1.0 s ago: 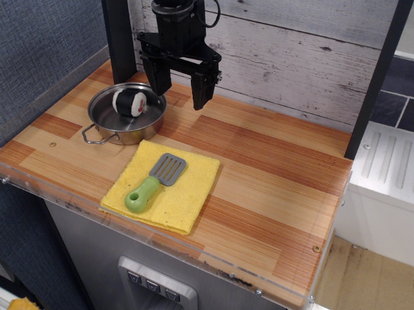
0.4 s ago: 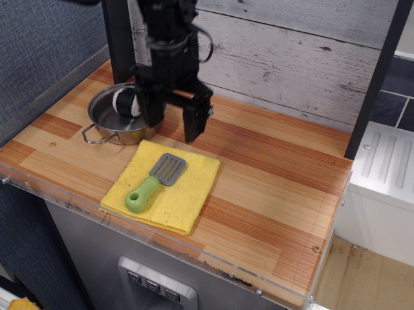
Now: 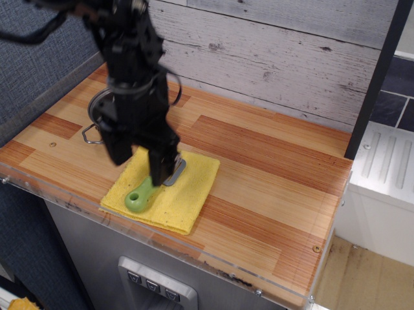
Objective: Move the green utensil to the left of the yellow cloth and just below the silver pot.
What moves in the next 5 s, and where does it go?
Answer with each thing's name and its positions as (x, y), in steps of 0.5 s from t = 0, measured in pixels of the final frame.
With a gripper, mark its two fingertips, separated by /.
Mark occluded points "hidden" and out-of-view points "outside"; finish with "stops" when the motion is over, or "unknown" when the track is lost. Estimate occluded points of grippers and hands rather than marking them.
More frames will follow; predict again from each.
green-handled gray spatula: (156, 181) (156, 181) (157, 180) (159, 181) (161, 185) (161, 185) (160, 185) (148, 177) (84, 130) (79, 129) (74, 127)
silver pot: (127, 114) (127, 114) (127, 114) (127, 114) (127, 114) (127, 114) (127, 114) (127, 114) (127, 114) (134, 113) (142, 112)
toy sushi roll: hidden hidden (129, 103) (129, 103) (129, 103) (129, 103) (129, 103) (129, 103) (129, 103) (141, 103) (153, 103)
black robot gripper: (122, 163)/(159, 184) (122, 175)/(158, 197) (135, 188)/(162, 208) (139, 187)/(164, 203) (136, 180)/(170, 198) (135, 184)/(169, 202) (144, 191)/(160, 200) (132, 183)/(148, 191) (65, 138)/(80, 145) (60, 134)/(74, 140) (55, 130)/(67, 136)

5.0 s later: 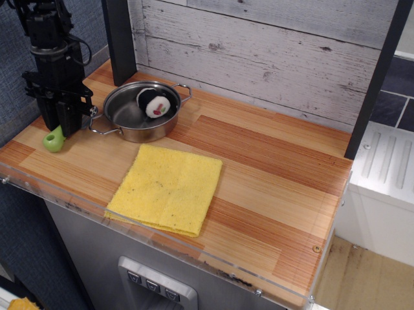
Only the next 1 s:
green-handled gray spatula: (74, 127) (79, 134) (80, 136)
silver pot: (142, 112) (149, 112) (151, 112)
black robot gripper: (55, 130)/(67, 136) (85, 109)/(120, 122) (148, 108)/(188, 120)

